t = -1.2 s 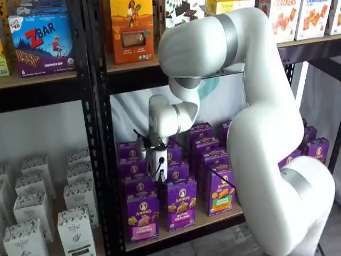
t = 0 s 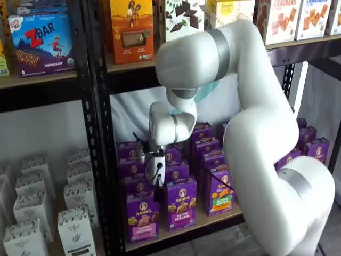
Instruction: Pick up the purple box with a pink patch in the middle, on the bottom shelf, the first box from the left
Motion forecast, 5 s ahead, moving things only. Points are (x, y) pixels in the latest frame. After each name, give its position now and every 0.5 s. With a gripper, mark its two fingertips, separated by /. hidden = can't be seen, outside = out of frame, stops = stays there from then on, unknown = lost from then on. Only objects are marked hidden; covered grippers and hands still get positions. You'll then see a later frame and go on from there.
robot gripper: (158, 202)/(155, 193) (155, 207)/(152, 196) (151, 212)/(148, 199) (149, 215)/(146, 201) (149, 216)/(146, 203) (149, 216)/(146, 205) (149, 216)/(147, 209) (149, 215)/(147, 208) (148, 214)/(146, 207) (149, 214)/(147, 208) (153, 213)/(151, 207)

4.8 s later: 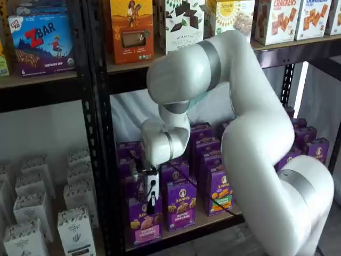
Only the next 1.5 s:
purple box with pink patch: (145, 221) (151, 222) (154, 228) (154, 233)
robot gripper: (151, 214)/(149, 208) (156, 214)/(154, 208) (159, 219)/(157, 212) (160, 223)/(158, 216)

